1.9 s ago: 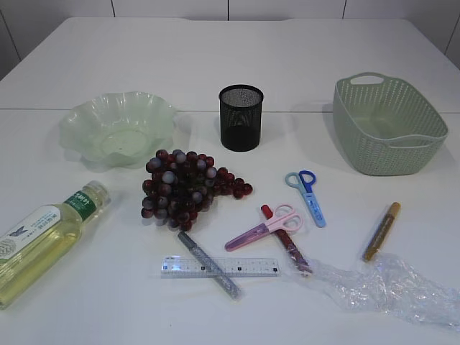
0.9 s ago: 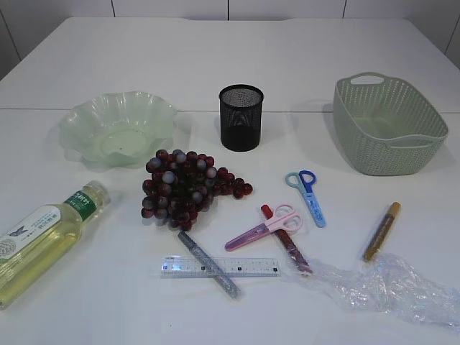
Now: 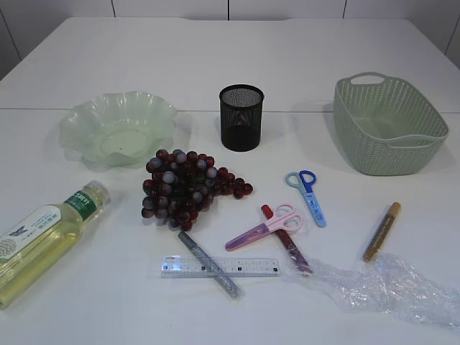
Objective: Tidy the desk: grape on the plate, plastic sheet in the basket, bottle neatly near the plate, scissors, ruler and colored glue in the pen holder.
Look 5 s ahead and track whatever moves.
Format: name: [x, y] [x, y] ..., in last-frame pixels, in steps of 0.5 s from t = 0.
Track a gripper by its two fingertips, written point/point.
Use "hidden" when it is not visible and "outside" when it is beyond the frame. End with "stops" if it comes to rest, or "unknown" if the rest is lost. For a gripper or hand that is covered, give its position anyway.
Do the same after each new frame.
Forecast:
clear plastic ruler: [220, 267] [220, 267] [220, 267] [220, 267] [220, 267] [220, 267] [220, 267] [220, 267] [220, 267] [222, 266] [229, 261]
robot's left gripper: outside outside outside outside outside [17, 53]/[49, 64] [121, 80]/[151, 96] [146, 130]/[172, 146] [158, 157]/[183, 171] [163, 176]/[187, 189] [174, 184]/[181, 187]

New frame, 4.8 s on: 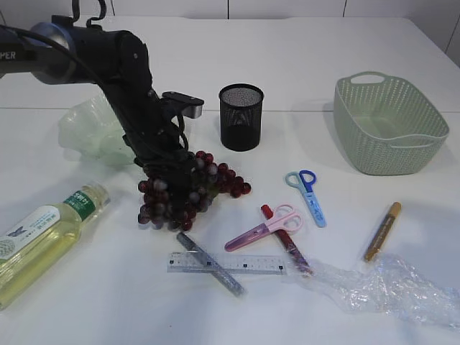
bunch of dark red grapes: [187, 189] [186, 189] [173, 182] [161, 158] [144, 126] [118, 90] [122, 74] [122, 75] [120, 89] [117, 102] [110, 119]
clear plastic ruler: [226, 264] [235, 257] stops
robot's left gripper: [169, 183]/[183, 190] [175, 183]/[181, 186] [166, 169]/[172, 172] [164, 143]/[170, 146] [143, 116]/[149, 118] [103, 64]/[110, 64] [110, 35]/[117, 35] [111, 67]/[118, 67] [113, 87]/[119, 87] [109, 88]/[119, 88] [101, 92]/[123, 91]

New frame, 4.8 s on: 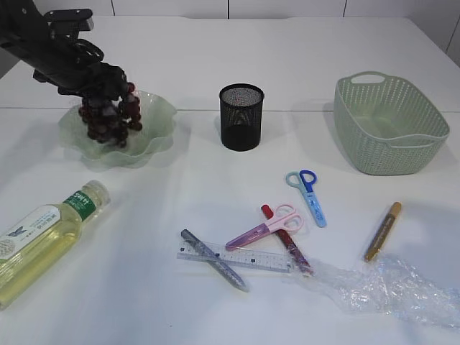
bunch of dark red grapes: [111, 115] [109, 126] [109, 126] [109, 126] [111, 126] [114, 128] [118, 130] stops
robot's left gripper: [100, 92]/[118, 92] [102, 92]/[125, 90] [102, 82]/[125, 79] [78, 64]/[102, 63] [71, 53]/[97, 52] [46, 44]/[75, 43] [23, 31]/[53, 30] outside/[9, 46] outside stops
robot's right gripper: outside outside outside outside outside outside outside outside outside [415, 258]/[459, 267] [377, 260]/[419, 270]

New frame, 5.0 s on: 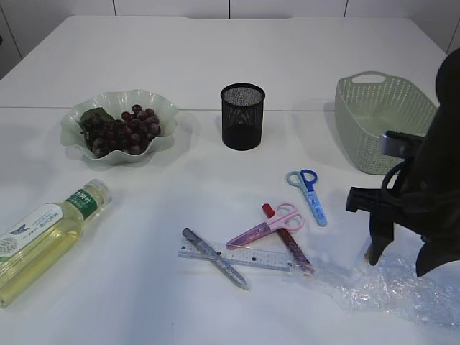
clear crumpled plastic sheet: [384, 290] [384, 290] [384, 290] [384, 290] [384, 290] [378, 293] [378, 301] [390, 309] [395, 217] [400, 121] [408, 75]
robot's right gripper: [377, 260]/[419, 270] [361, 275]/[399, 283] [360, 279]/[397, 287] [357, 279]/[394, 286] [357, 282]/[394, 289] [355, 288]/[392, 295] [374, 293]/[374, 293] [388, 300]/[388, 300] [392, 219]/[392, 219] [391, 73]/[391, 73] [414, 61]/[414, 61]

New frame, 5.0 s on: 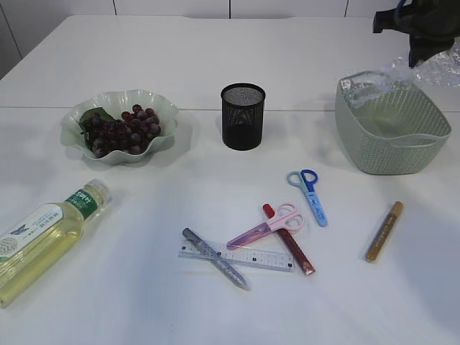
clear crumpled plastic sheet: [408, 75] [407, 73] [417, 76] [412, 90] [413, 98] [420, 98] [422, 94] [422, 94] [419, 96] stops
robot's right gripper: [414, 61]/[414, 61] [410, 64]/[410, 64] [423, 63]/[423, 63] [416, 80]/[416, 80] [405, 89]/[412, 89] [386, 89]/[414, 91] [380, 49]/[409, 53] [377, 33]/[406, 37] outside/[437, 3] [455, 50]/outside outside

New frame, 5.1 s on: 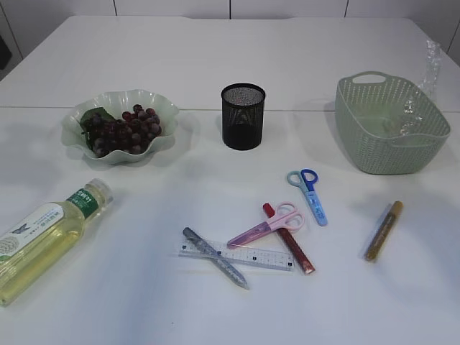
bottle of yellow tea: [42, 242] [42, 242] [42, 242] [42, 242] [42, 242] [42, 242] [42, 240] [42, 239] [39, 236] [34, 231] [31, 173]
robot's left gripper: outside/[0, 59] outside/[20, 171] [15, 183]/[47, 197] [28, 205]/[58, 220] [36, 214]/[65, 229] [40, 224]/[68, 239] [42, 226]/[64, 238] [43, 226]/[65, 237] [41, 222]/[65, 231] [31, 214]/[58, 221] [26, 156]/[56, 162]

